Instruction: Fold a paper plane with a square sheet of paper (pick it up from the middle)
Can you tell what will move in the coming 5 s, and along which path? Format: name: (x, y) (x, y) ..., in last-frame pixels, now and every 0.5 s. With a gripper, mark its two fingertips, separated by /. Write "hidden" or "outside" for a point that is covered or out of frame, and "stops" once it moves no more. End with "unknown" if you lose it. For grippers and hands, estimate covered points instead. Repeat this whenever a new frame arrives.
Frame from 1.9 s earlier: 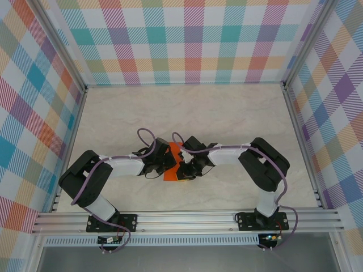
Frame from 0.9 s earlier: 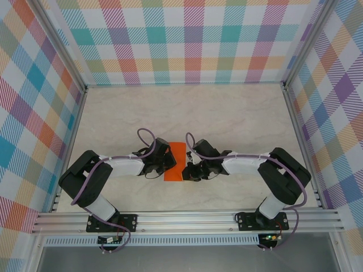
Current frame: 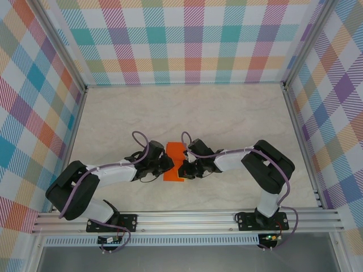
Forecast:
robot's left gripper: (171, 165)/(172, 164) (176, 166)/(177, 166) (175, 166)/(176, 166) (172, 164)/(173, 164) (170, 162)/(170, 162) (166, 159)/(166, 158) (160, 154)/(161, 153) (170, 162)/(171, 161) stops

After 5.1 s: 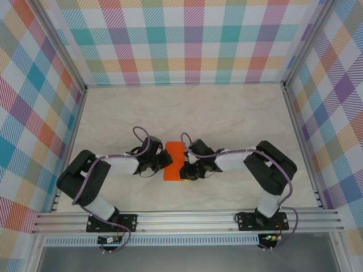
orange folded paper: (175, 161) (175, 161) (175, 161) (175, 161) (174, 161) (174, 160) (183, 155) (196, 162) (208, 159) (212, 155) (203, 159)
robot's left gripper: (170, 161)/(171, 161) (170, 162)/(171, 161) (168, 162)/(169, 162) (167, 163)/(169, 162) (167, 163)/(169, 162) (166, 159)/(168, 159) (144, 158)/(148, 157) (137, 166)/(143, 164) (135, 168)/(145, 166) (134, 166)/(145, 162) (126, 166)/(137, 161)
robot's right gripper: (180, 179)/(181, 179) (187, 173)/(192, 173) (182, 164)/(189, 166) (180, 166)/(185, 167) (178, 164)/(182, 166) (178, 165)/(179, 165) (186, 159)/(186, 159) (201, 167)/(201, 167) (210, 162)/(210, 162) (217, 158)/(217, 158) (200, 165)/(201, 164)

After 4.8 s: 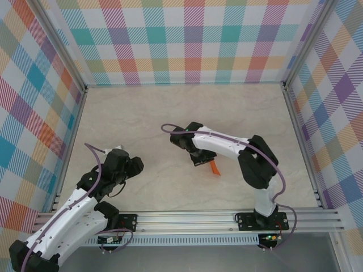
orange folded paper: (209, 157) (195, 162) stops
robot's left gripper: (128, 167)/(139, 162) (126, 167)/(137, 162) (146, 167)/(156, 163) (175, 160)/(181, 158) (181, 157)/(187, 155) (182, 157)/(187, 155) (183, 157)/(187, 155) (185, 156)/(189, 154) (180, 156)/(186, 155) (179, 160)/(187, 160) (188, 174)/(198, 181)
robot's right gripper: (210, 159)/(210, 159) (182, 169)/(189, 166) (195, 159)/(205, 159) (202, 160)/(210, 162) (201, 163)/(209, 166) (200, 163)/(208, 166) (198, 164)/(204, 167) (196, 161)/(203, 164) (195, 156)/(199, 157) (199, 159)/(199, 160) (199, 158)/(200, 159)

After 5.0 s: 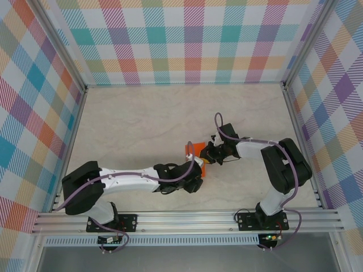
robot's left gripper: (188, 174)/(198, 181) (195, 173)/(204, 182) (198, 174)/(198, 174) (193, 174)/(193, 174) (193, 175)/(193, 175) (191, 173)/(191, 173) (188, 169)/(188, 169) stops
robot's right gripper: (199, 158)/(200, 159) (198, 158)/(199, 158) (198, 158)/(200, 160) (201, 154)/(208, 157) (196, 148)/(198, 149) (196, 154)/(197, 154) stops

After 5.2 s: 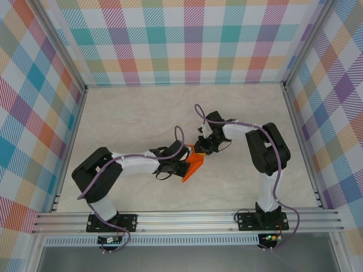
robot's left gripper: (185, 169)/(185, 169) (185, 170)/(185, 170) (185, 171)/(185, 171) (186, 169)/(186, 169) (185, 170)/(185, 170) (185, 170)/(185, 170) (185, 170)/(185, 170) (185, 170)/(185, 170) (179, 165)/(184, 167) (186, 170)/(188, 170) (191, 173)/(193, 173)
robot's right gripper: (195, 154)/(197, 154) (195, 154)/(197, 154) (195, 154)/(197, 154) (195, 154)/(197, 154) (194, 153)/(197, 154) (199, 156)/(199, 156) (192, 165)/(192, 165) (193, 168)/(193, 168) stops

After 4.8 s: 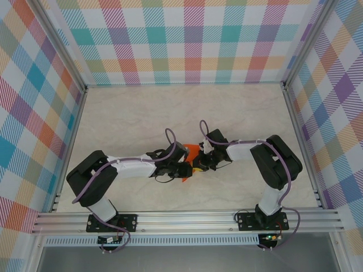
robot's left gripper: (189, 173)/(191, 173) (192, 174)/(194, 174) (189, 176)/(191, 176) (185, 179)/(188, 179) (179, 180)/(182, 180) (187, 179)/(190, 179) (185, 180)/(188, 180) (179, 184)/(182, 184) (185, 173)/(187, 173) stops

